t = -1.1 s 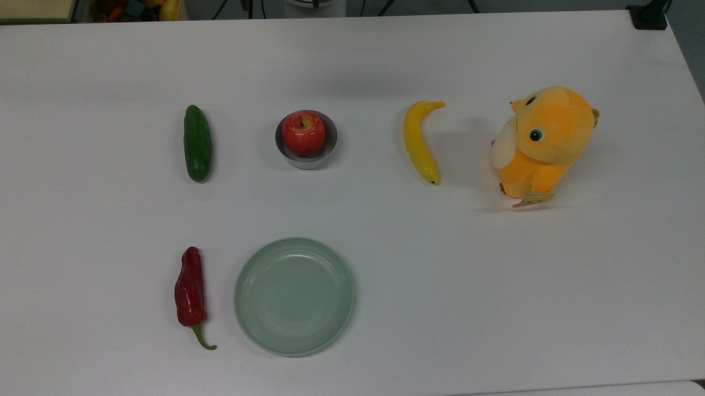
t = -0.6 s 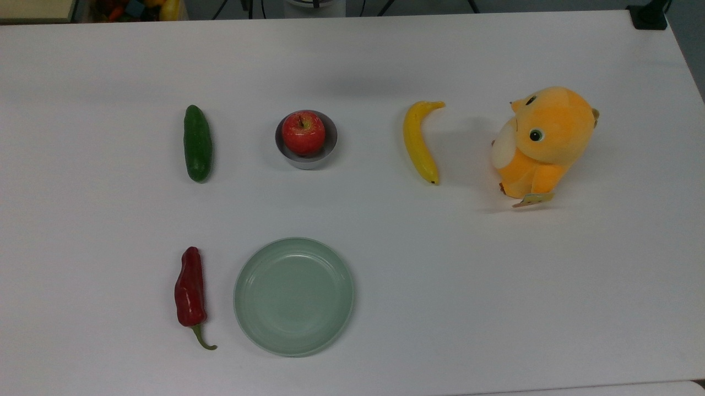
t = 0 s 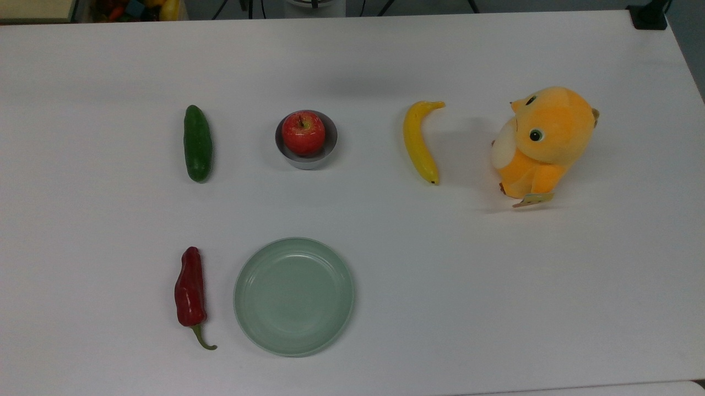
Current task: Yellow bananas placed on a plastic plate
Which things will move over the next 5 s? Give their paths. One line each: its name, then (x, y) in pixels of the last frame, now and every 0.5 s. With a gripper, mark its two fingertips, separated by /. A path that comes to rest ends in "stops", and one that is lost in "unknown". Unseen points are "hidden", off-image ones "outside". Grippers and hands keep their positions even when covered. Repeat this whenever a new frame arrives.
yellow banana: (419, 140) (419, 140) (419, 140) (419, 140) (419, 140) (419, 140) (419, 140) (419, 141) (393, 161) (323, 220) (296, 265)
gripper: (248, 13)/(310, 11) (265, 26)/(324, 23) (328, 39)/(382, 30) (369, 59)/(416, 48) (380, 93)/(425, 86) (392, 120)/(436, 115) (396, 129)/(430, 124) (404, 132)/(418, 130) (377, 154)/(393, 153) (305, 208)/(323, 208) (280, 254)/(297, 255)

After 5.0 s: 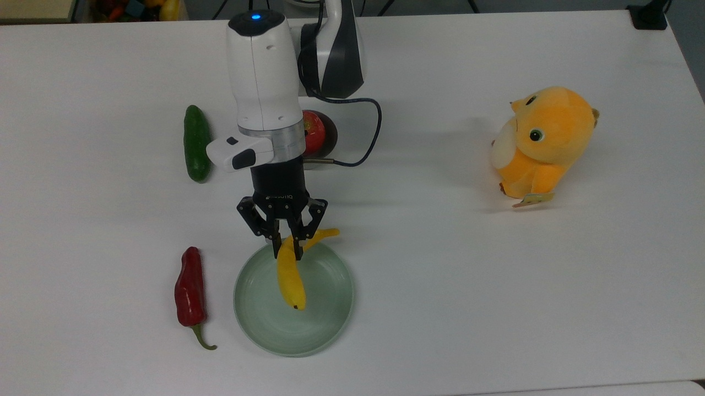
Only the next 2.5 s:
yellow banana: (295, 265) (281, 287) (276, 295) stops
gripper: (280, 254)/(296, 256) (266, 270)/(285, 272) (248, 265)/(296, 270) (242, 225)/(297, 230) (224, 67)/(284, 75) outside

